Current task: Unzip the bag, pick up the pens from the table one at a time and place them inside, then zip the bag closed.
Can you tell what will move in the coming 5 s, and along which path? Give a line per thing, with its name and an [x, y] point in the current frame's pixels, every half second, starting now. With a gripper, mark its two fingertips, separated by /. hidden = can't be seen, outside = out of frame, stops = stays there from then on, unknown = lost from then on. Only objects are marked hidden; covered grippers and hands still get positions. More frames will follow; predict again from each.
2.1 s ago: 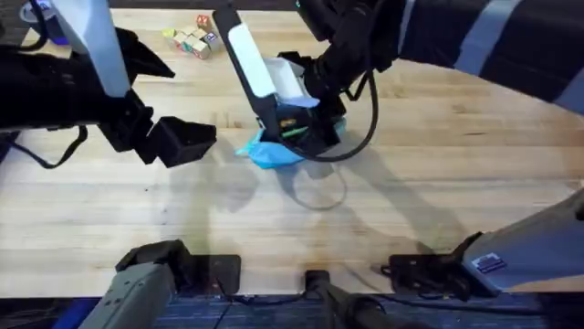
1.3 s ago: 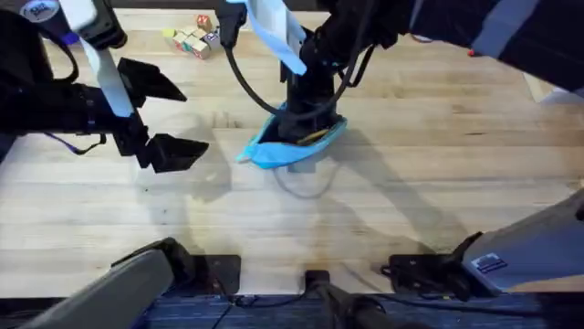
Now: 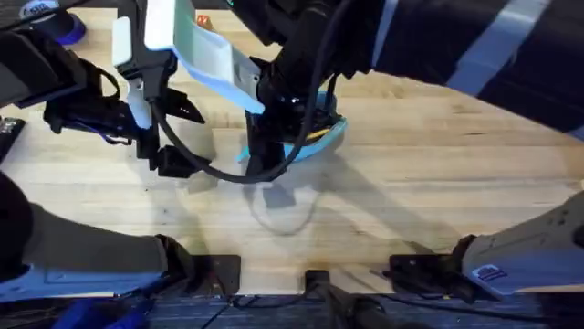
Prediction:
robot's left gripper: [206, 122]/[212, 158] [206, 122]/[212, 158] [206, 122]/[212, 158] [206, 122]/[212, 158] [206, 122]/[212, 158] [206, 122]/[212, 158] [209, 119]/[216, 155] [211, 116]/[220, 151] [218, 103]/[228, 139] [233, 110]/[240, 140] [248, 100]/[254, 133]
robot's right gripper: [245, 165]/[242, 116] [239, 161]/[239, 112] [240, 169]/[242, 124] [242, 172]/[244, 137] [243, 155]/[243, 149] [242, 146]/[242, 146] [239, 129]/[239, 129] [235, 112]/[236, 112] stops

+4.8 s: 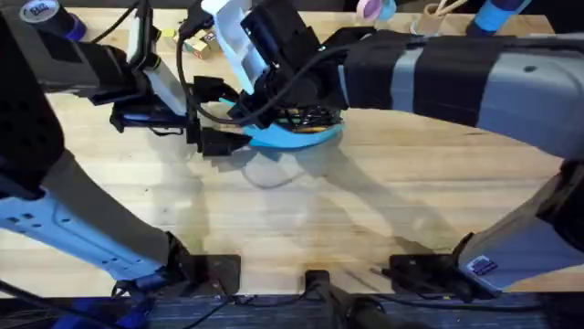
robot's left gripper: [245, 102]/[251, 134] [250, 100]/[256, 132] [259, 117]/[259, 121] [260, 118]/[260, 118] [262, 116]/[262, 116] [261, 119]/[261, 119] [261, 120]/[261, 120] [261, 121]/[261, 121] [258, 107]/[263, 138] [219, 108]/[229, 130] [205, 115]/[216, 135]
robot's right gripper: [237, 108]/[237, 108] [237, 108]/[237, 108] [237, 108]/[237, 108] [245, 100]/[245, 100] [252, 93]/[252, 93] [274, 66]/[274, 66] [304, 40]/[304, 40] [277, 72]/[308, 51] [276, 74]/[307, 54] [264, 87]/[296, 63] [232, 116]/[261, 84]

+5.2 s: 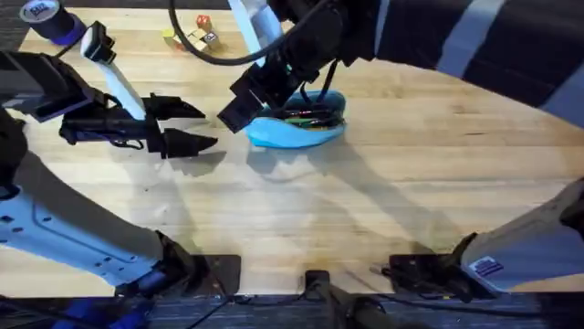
robot's left gripper: [205, 115]/[216, 135] [205, 115]/[216, 135] [205, 116]/[216, 136] [205, 116]/[216, 136] [205, 116]/[216, 136] [205, 116]/[216, 136] [205, 115]/[216, 135] [231, 108]/[239, 133] [254, 106]/[259, 135] [255, 106]/[258, 130] [256, 116]/[256, 116]
robot's right gripper: [231, 117]/[261, 88] [230, 121]/[264, 91] [224, 120]/[258, 90] [220, 126]/[253, 97] [226, 128]/[248, 109] [235, 120]/[241, 115] [236, 112]/[237, 112] [238, 108]/[238, 108] [244, 101]/[244, 101] stops

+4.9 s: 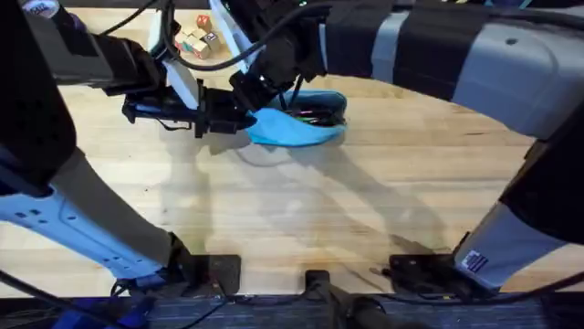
robot's right gripper: [245, 98]/[245, 98] [257, 89]/[257, 89] [298, 85]/[298, 85] [368, 61]/[368, 61] [379, 60]/[379, 60] [325, 46]/[368, 33] [296, 80]/[332, 48] [296, 114]/[307, 65] [291, 119]/[299, 66] [290, 114]/[297, 58] [288, 113]/[293, 56]

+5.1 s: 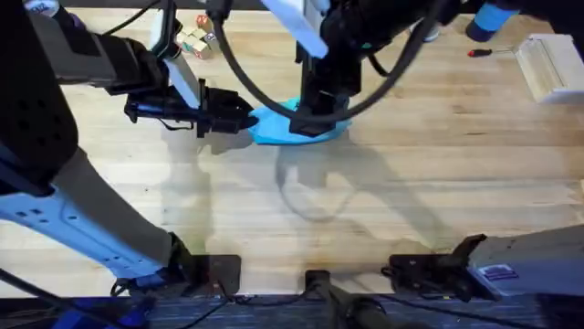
robot's right gripper: [288, 116]/[292, 61] [281, 122]/[284, 74] [289, 114]/[293, 69] [285, 122]/[289, 82] [284, 117]/[287, 90] [285, 103]/[285, 103] [295, 103]/[295, 103] [323, 91]/[323, 91] [364, 80]/[364, 80] [367, 93]/[368, 93] [371, 95]/[374, 92]

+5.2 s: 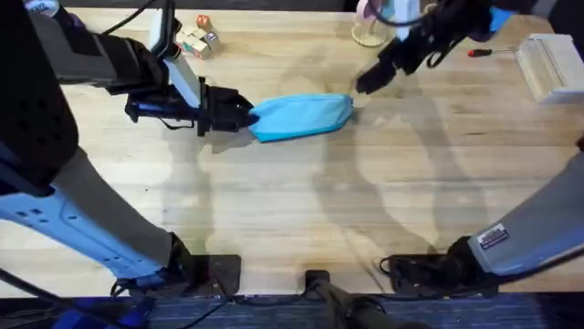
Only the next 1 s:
robot's left gripper: [258, 114]/[258, 114] [258, 112]/[259, 117] [254, 107]/[258, 135]
robot's right gripper: [357, 86]/[376, 67] [365, 62]/[387, 38] [371, 69]/[395, 44]

